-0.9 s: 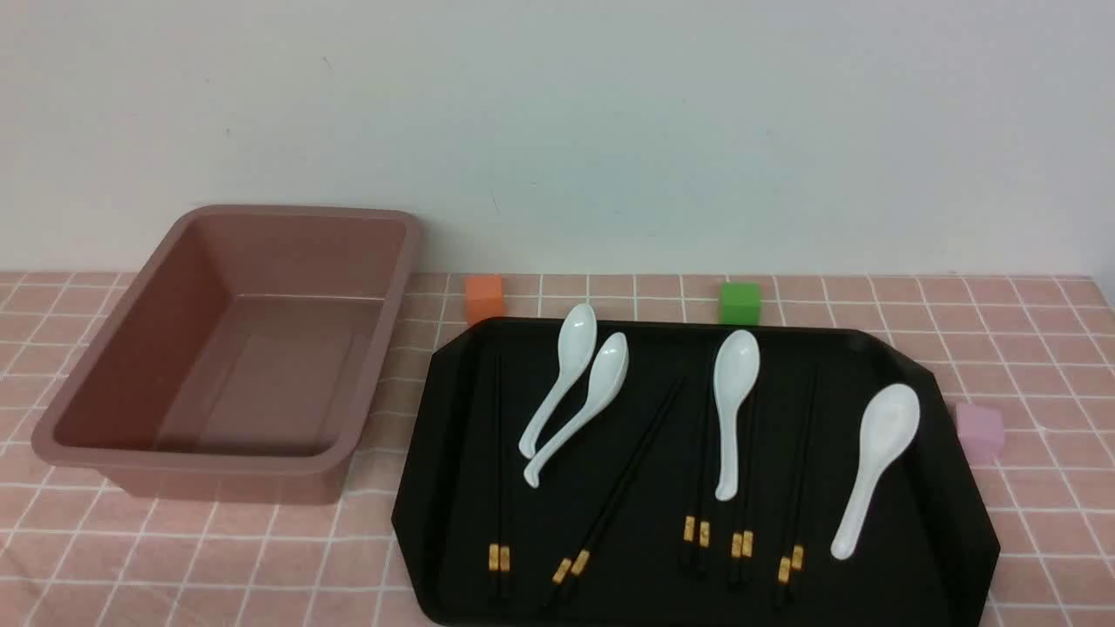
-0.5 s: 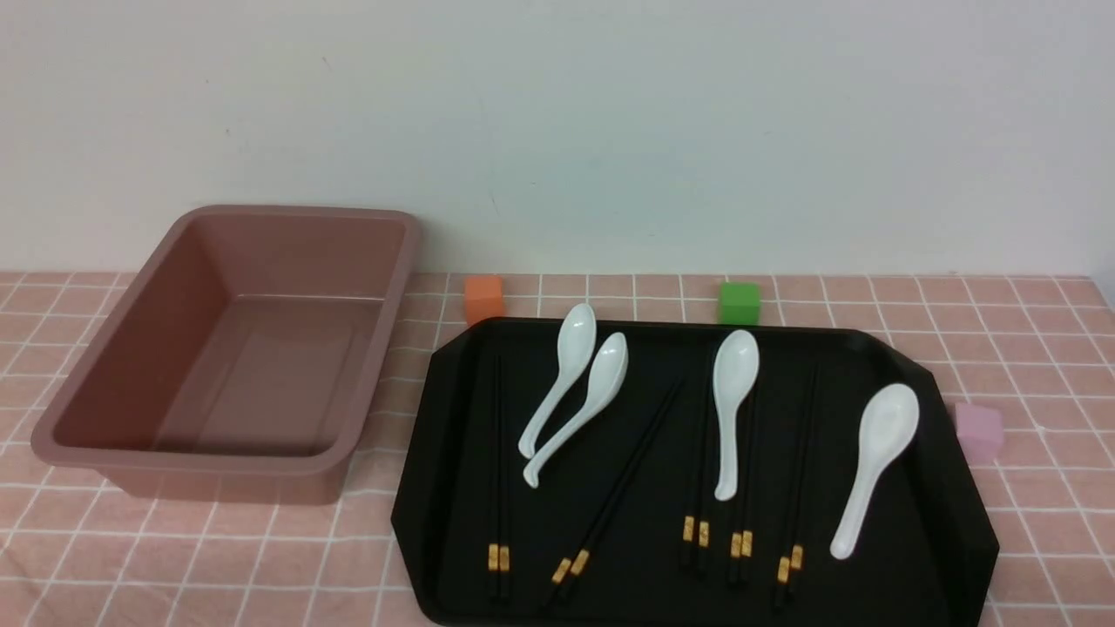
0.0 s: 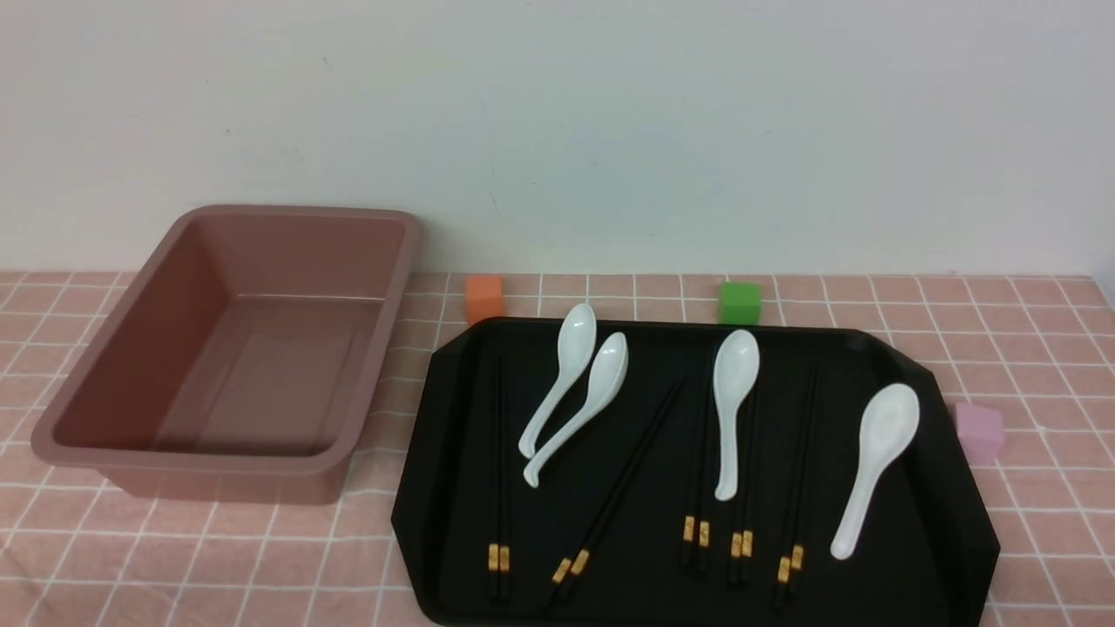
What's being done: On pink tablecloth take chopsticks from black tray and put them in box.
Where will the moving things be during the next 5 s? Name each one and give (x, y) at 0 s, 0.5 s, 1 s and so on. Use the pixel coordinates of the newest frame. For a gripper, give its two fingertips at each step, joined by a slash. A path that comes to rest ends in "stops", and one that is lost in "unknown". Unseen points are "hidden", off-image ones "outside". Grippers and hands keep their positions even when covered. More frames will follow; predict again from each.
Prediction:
black chopsticks with gold bands: (498, 474) (498, 474) (498, 474) (498, 474) (498, 474) (498, 474) (498, 474) (495, 400) (370, 322) (260, 336) (261, 371)
robot's left gripper: outside outside (151, 488)/(151, 488) (541, 496)/(541, 496) (520, 473)/(555, 474) (510, 486)/(557, 485) (526, 486)/(543, 484) (514, 448)/(532, 447) (378, 288)/(398, 289) (272, 335)/(290, 335) (265, 332)/(302, 330)

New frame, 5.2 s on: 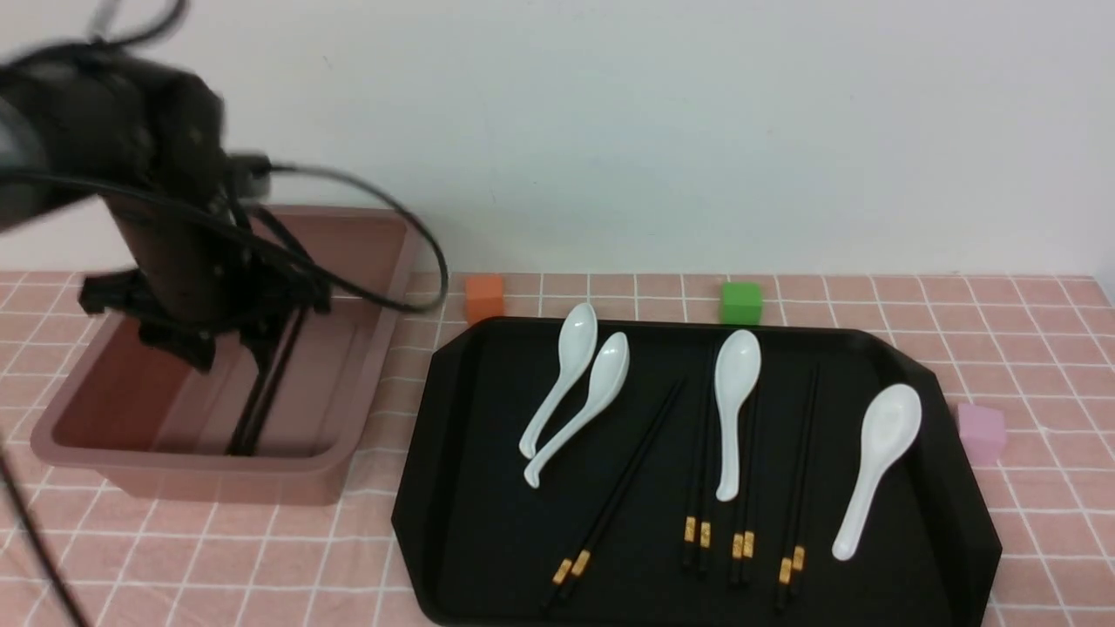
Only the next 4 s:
robot's left gripper: (249, 314)/(299, 311) (115, 180)/(115, 180) (2, 522)/(2, 522) (36, 558)/(36, 558) outside outside stops

